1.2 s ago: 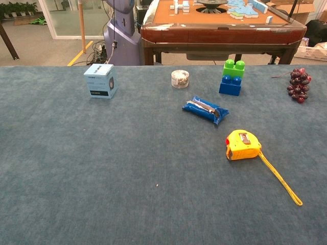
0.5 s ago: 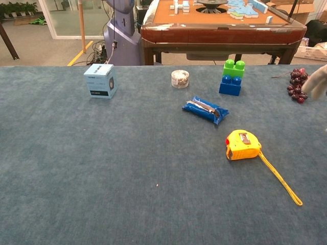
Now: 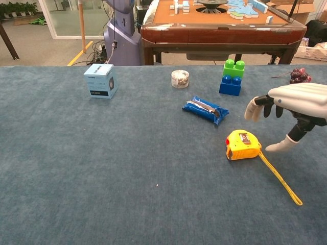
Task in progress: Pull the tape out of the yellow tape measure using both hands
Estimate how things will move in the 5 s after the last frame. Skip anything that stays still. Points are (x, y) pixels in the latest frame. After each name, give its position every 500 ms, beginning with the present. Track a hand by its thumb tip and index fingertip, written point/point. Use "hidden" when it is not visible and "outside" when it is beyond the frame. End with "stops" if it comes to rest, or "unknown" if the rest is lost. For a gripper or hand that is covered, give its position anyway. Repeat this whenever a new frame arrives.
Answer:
yellow tape measure: (243, 145) (243, 145) (242, 144) (231, 134) (207, 112) (161, 94) (140, 92) (131, 92) (123, 93) (118, 93) (117, 94)
left robot hand: outside outside outside outside outside (57, 96)/(64, 56) (91, 97)/(95, 60) (99, 97)/(101, 61) (105, 97)/(105, 60) (107, 96)/(106, 60) (100, 95)/(98, 60)
right robot hand: (267, 149)/(247, 118) (260, 154)/(240, 123) (251, 156)/(233, 129) (235, 143)/(221, 121) (211, 122)/(201, 99) (165, 104)/(160, 80) (143, 102)/(142, 78) (132, 102)/(134, 78) (124, 103)/(127, 79) (118, 104)/(121, 79) (119, 103)/(122, 80)

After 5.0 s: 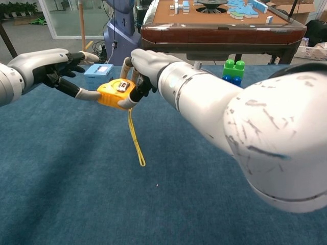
yellow tape measure: (117, 94) (119, 94) (120, 93) (122, 93) (124, 92) (126, 90) (127, 88) (130, 87) (132, 84) (147, 88) (171, 93)
left robot hand: (100, 95)/(98, 60) (97, 94)/(94, 60) (94, 91)/(90, 58) (84, 87)/(80, 55) (75, 85)/(72, 58) (72, 84)/(72, 70) (70, 81)/(72, 80) (68, 79)/(71, 81) (65, 75)/(68, 77) (59, 73)/(63, 76) (51, 73)/(57, 76)
right robot hand: (119, 103)/(122, 80) (121, 102)/(124, 80) (123, 101)/(126, 79) (124, 100)/(127, 78) (127, 98)/(129, 77) (129, 96)/(131, 75) (130, 94)/(132, 73) (132, 93)/(135, 73) (134, 90)/(137, 70) (151, 93)/(151, 73) (176, 99)/(173, 79)

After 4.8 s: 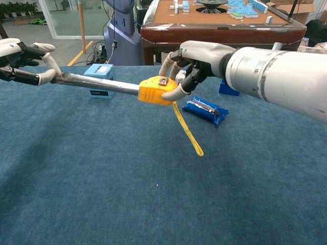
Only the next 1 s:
yellow tape measure: (158, 90) (190, 98) (225, 106)
left robot hand: (54, 72)/(60, 75) (46, 74)/(53, 77) (35, 80)/(40, 83)
right robot hand: (162, 96)/(161, 77) (196, 103)/(191, 84) (231, 112)/(223, 91)

